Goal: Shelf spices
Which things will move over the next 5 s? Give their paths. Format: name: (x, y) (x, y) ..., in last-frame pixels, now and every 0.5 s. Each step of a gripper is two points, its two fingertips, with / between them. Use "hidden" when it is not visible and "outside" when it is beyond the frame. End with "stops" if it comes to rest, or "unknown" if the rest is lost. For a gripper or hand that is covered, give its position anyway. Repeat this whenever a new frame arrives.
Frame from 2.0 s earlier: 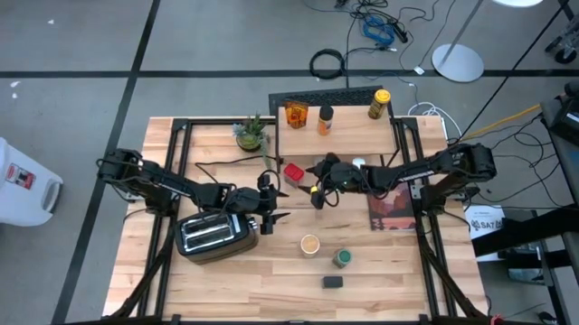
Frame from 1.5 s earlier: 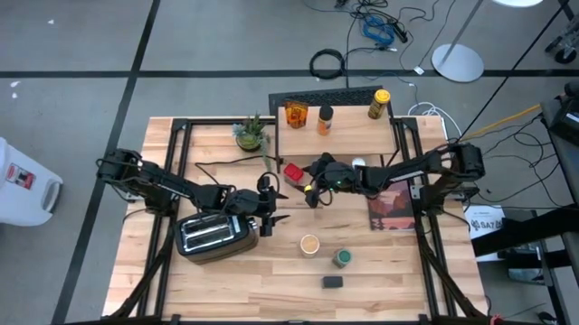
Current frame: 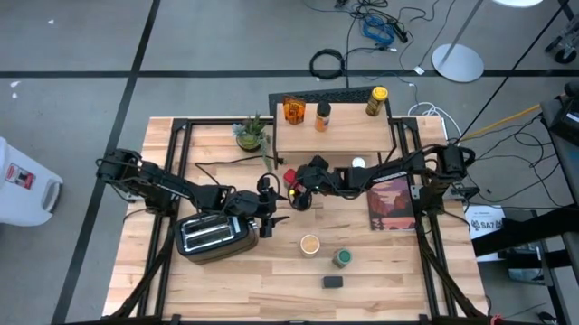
red-lidded spice container: (293, 180) (295, 187) (298, 194) (299, 200) (299, 200) (299, 200) (300, 198) (303, 194) (306, 196) stops
robot's left gripper: (288, 201)/(289, 218) (288, 202)/(288, 219) (287, 202)/(288, 219) (287, 201)/(288, 218) (287, 198)/(288, 214) (288, 197)/(289, 213) (288, 192)/(290, 208) (292, 188)/(293, 204) (301, 190)/(298, 206) (304, 190)/(301, 207) (305, 193)/(302, 205)
robot's right gripper: (290, 190)/(298, 175) (292, 205)/(298, 189) (299, 205)/(304, 188) (299, 207)/(304, 191) (300, 206)/(306, 190) (299, 204)/(302, 193) (298, 202)/(301, 192) (303, 198)/(306, 186) (307, 201)/(309, 189) stops

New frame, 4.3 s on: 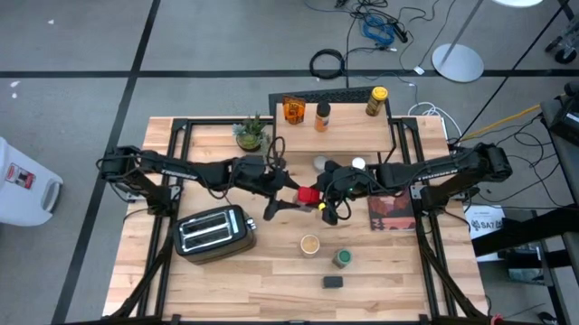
red-lidded spice container: (308, 199) (310, 196) (312, 193) (314, 190) (315, 183) (315, 181) stops
robot's left gripper: (303, 191)/(299, 208) (305, 192)/(302, 205) (306, 192)/(303, 205) (311, 184)/(309, 197) (312, 177)/(310, 191) stops
robot's right gripper: (307, 202)/(308, 190) (307, 203)/(308, 190) (307, 203)/(308, 189) (315, 194)/(317, 180) (323, 187)/(324, 173) (319, 184)/(320, 169) stops

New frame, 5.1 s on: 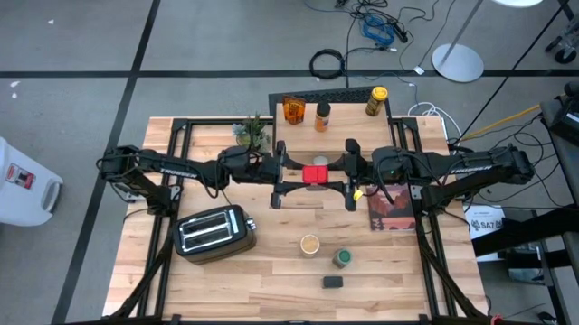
red-lidded spice container: (315, 178) (315, 174) (333, 156) (352, 137) (355, 121) (353, 110) (351, 110) (347, 112) stops
robot's left gripper: (312, 175)/(310, 188) (312, 170)/(310, 190) (309, 164)/(307, 184) (309, 176)/(305, 196) (310, 188)/(304, 209) (309, 198)/(303, 218) (308, 203)/(300, 222) stops
robot's right gripper: (319, 178)/(320, 167) (319, 174)/(320, 163) (332, 159)/(335, 148) (356, 141)/(360, 130) (357, 123)/(362, 114) (354, 111)/(359, 103) (352, 113)/(357, 106) (346, 113)/(350, 107) (347, 116)/(351, 110) (347, 122)/(352, 114) (353, 124)/(359, 115)

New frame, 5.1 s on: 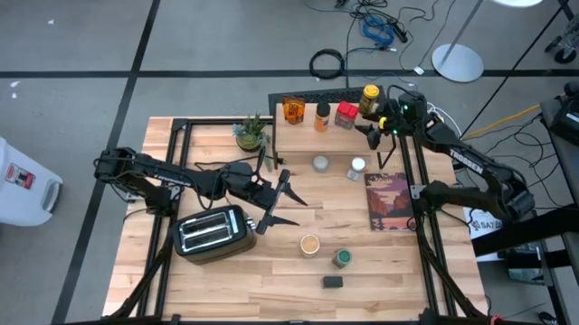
robot's right gripper: (355, 127)/(361, 118) (354, 137)/(358, 132) (350, 135)/(350, 135) (349, 133)/(351, 131) (348, 131)/(352, 128) (345, 129)/(348, 127) (347, 126)/(351, 124) (346, 121)/(350, 120) (342, 121)/(346, 120) (343, 120)/(347, 119) (342, 126)/(346, 124)

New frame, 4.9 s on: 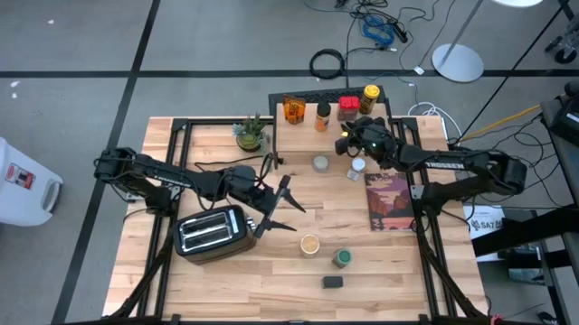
robot's left gripper: (305, 213)/(296, 231) (304, 216)/(294, 234) (300, 230)/(290, 247) (300, 233)/(291, 251) (296, 228)/(291, 246) (291, 235)/(287, 253) (296, 242)/(293, 259) (296, 242)/(293, 259) (296, 242)/(293, 259) (298, 239)/(296, 257) (300, 240)/(299, 257)
robot's right gripper: (342, 125)/(345, 123) (344, 149)/(347, 146) (339, 199)/(340, 195) (348, 227)/(347, 223) (345, 246)/(341, 236) (330, 261)/(324, 240) (325, 259)/(319, 239) (314, 255)/(311, 235) (313, 256)/(310, 234) (313, 251)/(310, 230) (316, 250)/(314, 229)

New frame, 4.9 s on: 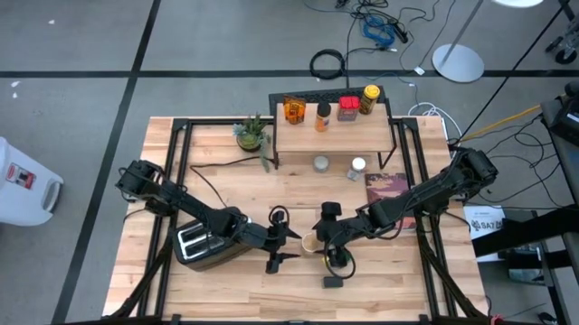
round tan-topped spice jar: (311, 244) (311, 244) (310, 245) (310, 244) (310, 244) (310, 244) (311, 242) (311, 239) (312, 237) (312, 233) (312, 229)
robot's left gripper: (300, 240)/(299, 257) (301, 239)/(299, 256) (302, 235)/(301, 252) (302, 234)/(302, 251) (302, 233)/(301, 251) (302, 233)/(301, 250) (302, 233)/(301, 250) (303, 233)/(302, 250) (306, 230)/(306, 248) (311, 225)/(311, 243) (313, 226)/(313, 244)
robot's right gripper: (315, 250)/(313, 229) (324, 240)/(325, 219) (320, 246)/(320, 225) (313, 253)/(311, 232) (306, 254)/(304, 234) (306, 253)/(305, 235) (308, 252)/(307, 235) (308, 249)/(306, 233) (309, 246)/(308, 228) (311, 239)/(310, 221) (308, 236)/(307, 218)

